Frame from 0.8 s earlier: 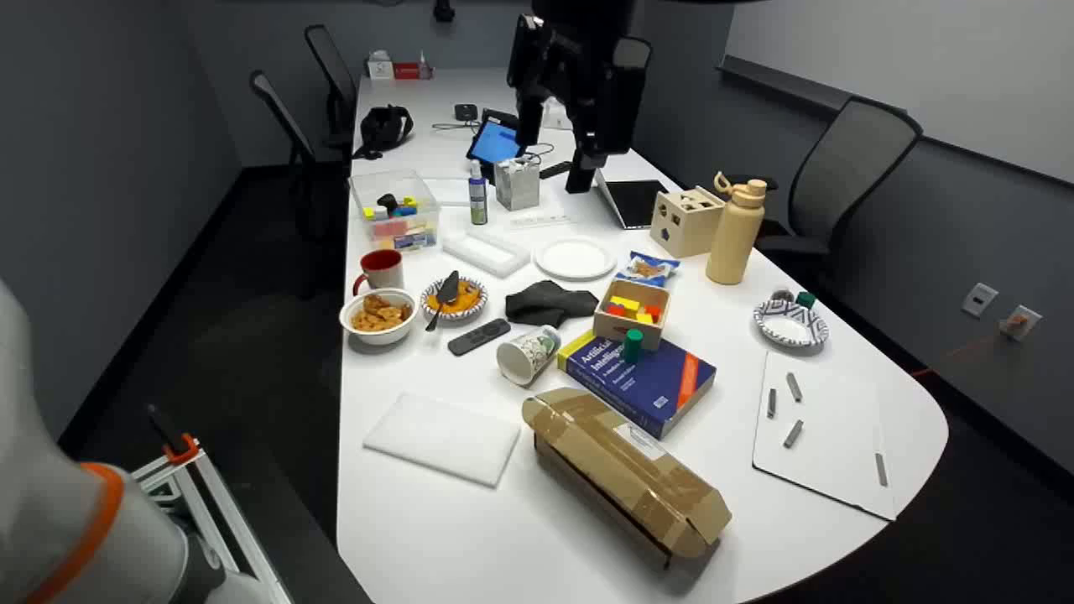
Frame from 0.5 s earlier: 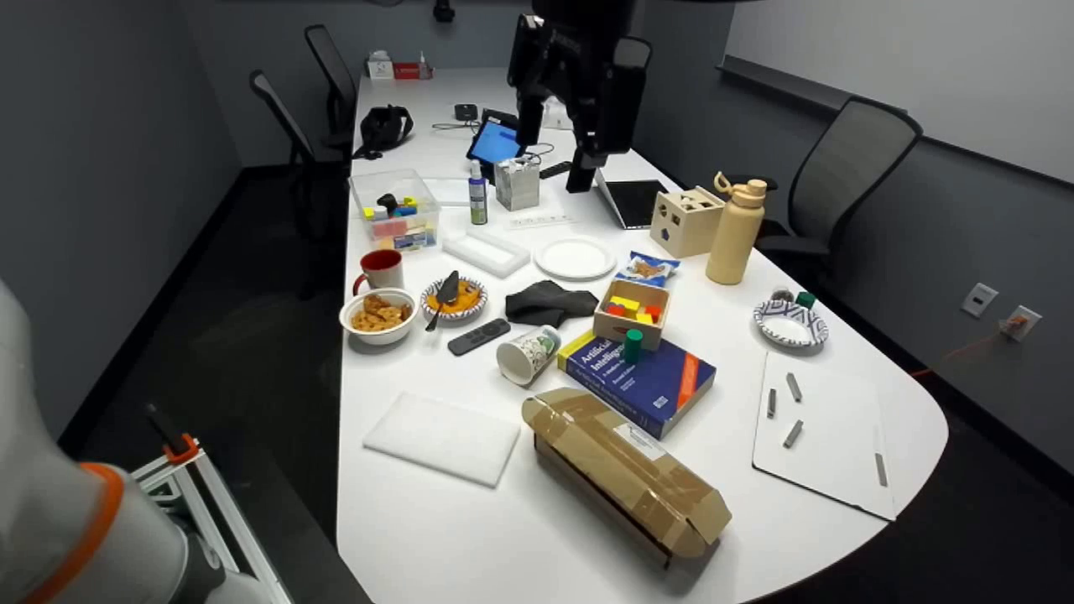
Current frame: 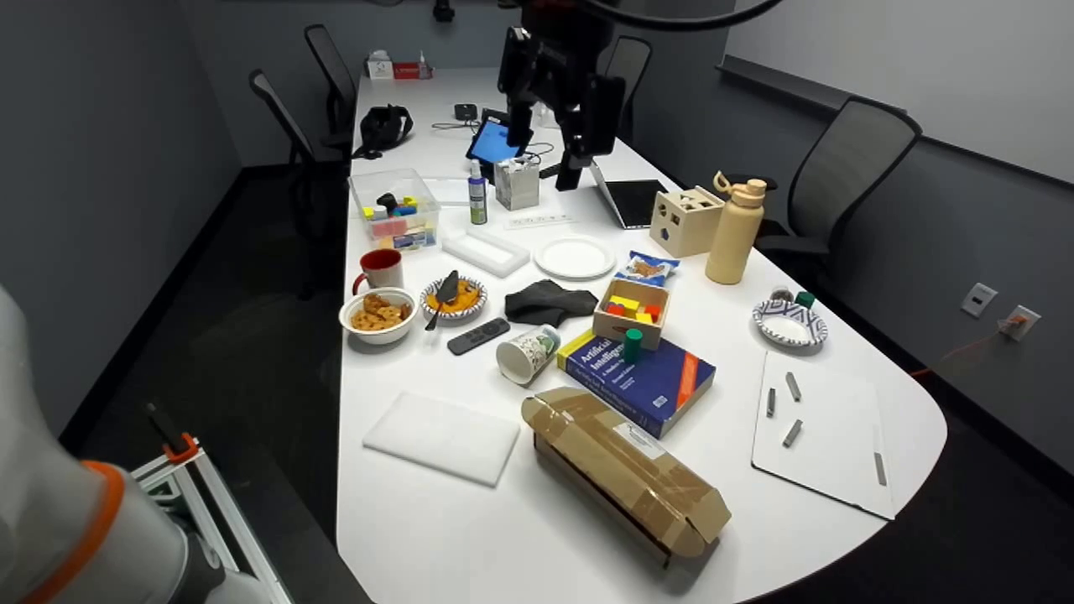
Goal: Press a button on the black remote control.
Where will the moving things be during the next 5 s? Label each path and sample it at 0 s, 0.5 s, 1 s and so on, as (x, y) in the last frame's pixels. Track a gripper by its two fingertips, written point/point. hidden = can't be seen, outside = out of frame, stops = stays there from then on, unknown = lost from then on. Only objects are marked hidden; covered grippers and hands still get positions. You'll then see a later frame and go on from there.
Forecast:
robot gripper: (519, 143)/(566, 188) (471, 207)/(512, 237) (470, 258)/(498, 282) (475, 297)/(489, 312) (480, 308)/(485, 312) (480, 315)/(485, 317) (483, 322)/(488, 324) (484, 327)/(489, 329) stops

